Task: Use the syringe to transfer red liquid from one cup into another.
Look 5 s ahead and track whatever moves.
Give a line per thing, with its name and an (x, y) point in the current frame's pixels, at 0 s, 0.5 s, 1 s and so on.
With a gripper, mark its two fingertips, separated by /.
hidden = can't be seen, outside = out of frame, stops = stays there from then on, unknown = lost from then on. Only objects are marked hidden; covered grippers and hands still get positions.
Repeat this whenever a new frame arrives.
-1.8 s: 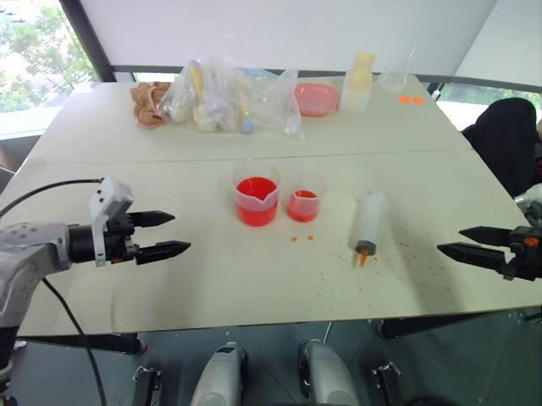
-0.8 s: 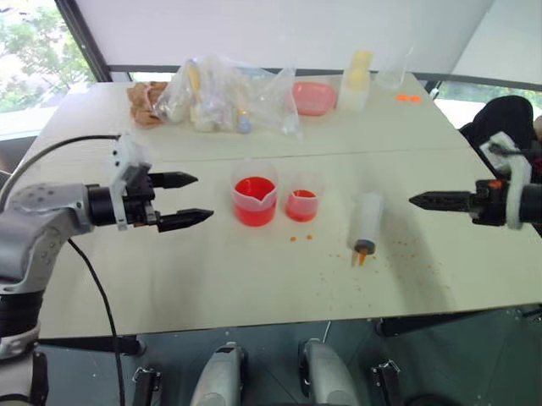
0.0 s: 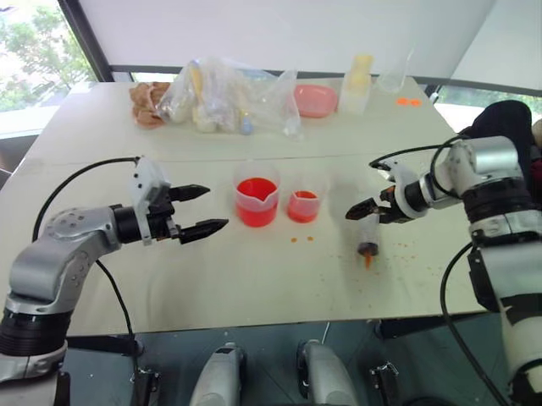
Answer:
clear syringe with orange tip: (369, 221) (361, 158) (294, 106) (253, 113) (253, 131) (255, 134) (257, 139) (250, 146) (248, 146) (245, 141) (240, 112)
left gripper: (211, 189)/(229, 221) (193, 165)/(214, 194) (175, 132)/(197, 160) (177, 80)/(202, 113) (207, 55)/(229, 93) (235, 54)/(254, 94) (250, 64)/(260, 95) (250, 89)/(251, 102) (248, 88)/(246, 98) (240, 68)/(242, 88) (216, 99)/(225, 122)
right gripper: (345, 217)/(370, 220) (342, 157)/(362, 152) (276, 104)/(303, 94) (237, 112)/(266, 100) (238, 133)/(265, 121) (240, 138)/(266, 127) (243, 140)/(269, 129) (236, 147)/(261, 136) (235, 151)/(259, 141) (232, 151)/(256, 142) (226, 126)/(253, 115)

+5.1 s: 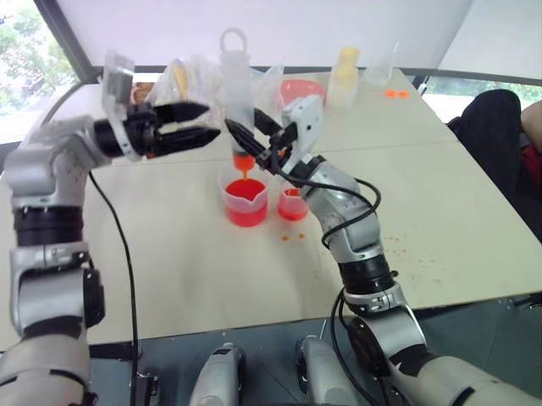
clear syringe with orange tip: (239, 106) (293, 88) (314, 101) (315, 121) (313, 125) (311, 130) (309, 135) (317, 130) (354, 104) (392, 79) (383, 155)
left gripper: (210, 107)/(221, 131) (213, 112)/(228, 135) (255, 61)/(276, 90) (301, 20)/(325, 55) (300, 29)/(322, 62) (307, 47)/(320, 72) (314, 66)/(319, 81) (313, 82)/(314, 93) (289, 114)/(293, 131) (265, 145)/(273, 168) (257, 185)/(265, 212)
right gripper: (224, 119)/(252, 108) (276, 93)/(308, 86) (296, 106)/(327, 100) (298, 127)/(326, 120) (297, 132)/(325, 126) (295, 134)/(323, 127) (294, 137)/(322, 129) (302, 127)/(331, 120) (344, 91)/(374, 90) (386, 55)/(417, 60) (372, 139)/(397, 145)

